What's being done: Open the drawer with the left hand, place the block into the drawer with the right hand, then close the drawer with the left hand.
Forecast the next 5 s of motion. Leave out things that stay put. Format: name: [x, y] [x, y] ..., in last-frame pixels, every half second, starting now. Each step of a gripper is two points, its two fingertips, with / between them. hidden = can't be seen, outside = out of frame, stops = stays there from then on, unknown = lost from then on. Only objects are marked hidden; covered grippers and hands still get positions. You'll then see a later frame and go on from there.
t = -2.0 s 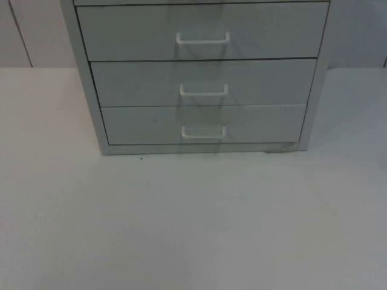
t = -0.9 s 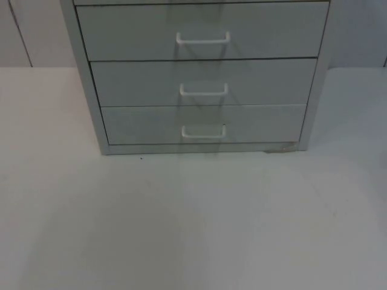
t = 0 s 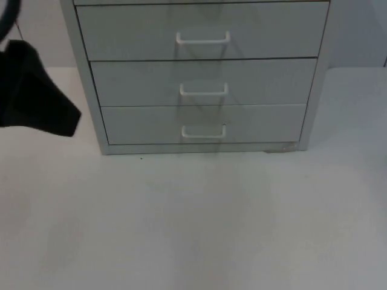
gray drawer with white handle: [203, 124] [203, 124] [203, 124] [203, 124] [203, 124] [203, 125] [204, 129] [204, 133] [206, 150] [209, 171] [210, 173]
robot's left gripper: outside/[54, 125] [162, 113]/[195, 142] [214, 158]/[222, 187] [215, 157]/[216, 184] [197, 133]/[200, 163] [192, 125]/[196, 154] [196, 134]/[199, 161] [201, 144]/[202, 148] [202, 200]/[202, 204] [208, 247]/[209, 251] [213, 245]/[214, 262]

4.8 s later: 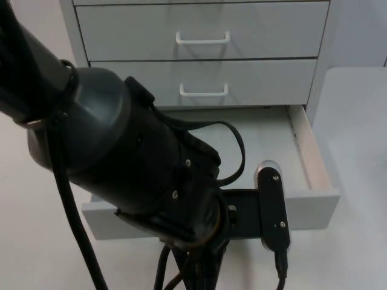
robot's left gripper: [209, 247]/[209, 251] [219, 229]/[225, 279] [219, 175]/[233, 228] [208, 137]/[231, 190] [162, 101]/[192, 147] outside/[42, 39] outside outside/[3, 34] outside/[23, 39] stops

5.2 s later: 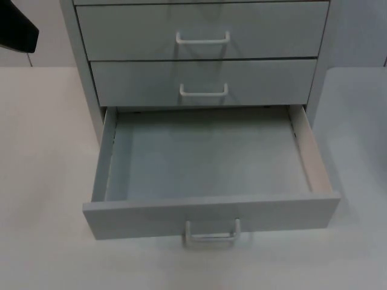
blue block: hidden hidden hidden hidden hidden hidden hidden [332, 115] [277, 146] [252, 164] [244, 161]
robot's left gripper: outside/[22, 40] outside/[21, 41] outside/[21, 42] outside/[21, 42] outside/[19, 43] outside/[16, 46] stops
robot's right gripper: outside outside outside outside outside outside outside [321, 126]/[361, 119] [260, 153]/[295, 150] [234, 173]/[266, 169] [232, 172]/[262, 169]

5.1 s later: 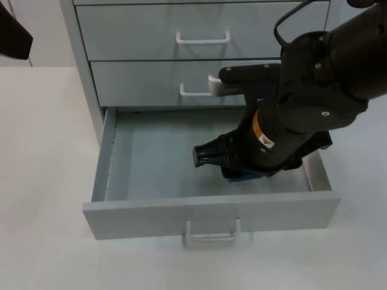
blue block: [243, 159] [239, 170] stops
robot's left gripper: outside/[15, 47] outside/[15, 47] outside/[16, 46] outside/[16, 46] outside/[16, 46] outside/[16, 46] outside/[16, 46] outside/[16, 47] outside/[16, 48] [16, 50]/[18, 51] [102, 133]/[102, 133]
robot's right gripper: [233, 171]/[262, 167] [232, 182]/[261, 177] [227, 180]/[261, 175] [231, 124]/[287, 123] [260, 129]/[323, 123] [317, 154]/[386, 146] outside outside outside outside outside

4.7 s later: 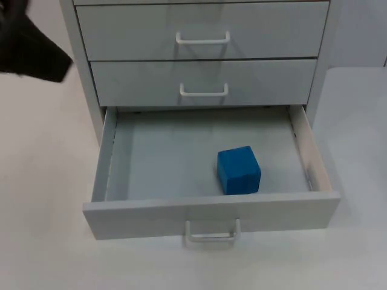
gray drawer with white handle: [210, 173] [210, 173] [210, 173] [210, 173] [210, 173] [210, 173] [208, 162] [205, 142] [203, 127] stops
robot's left gripper: [61, 71]/[61, 71] [135, 171]/[135, 171] [185, 219]/[185, 219] [208, 224]/[208, 224] [212, 242]/[212, 242] [202, 225]/[202, 225] [210, 199]/[210, 199] [184, 148]/[184, 148] [194, 129]/[194, 129] [198, 123]/[198, 123] [229, 132]/[229, 132]

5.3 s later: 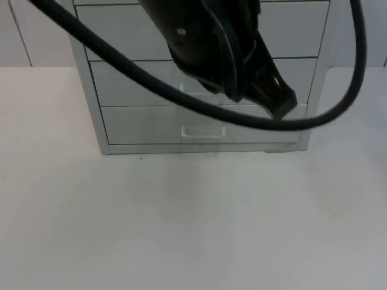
robot's left gripper: [241, 98]/[241, 98] [133, 46]/[133, 46] outside outside outside stops

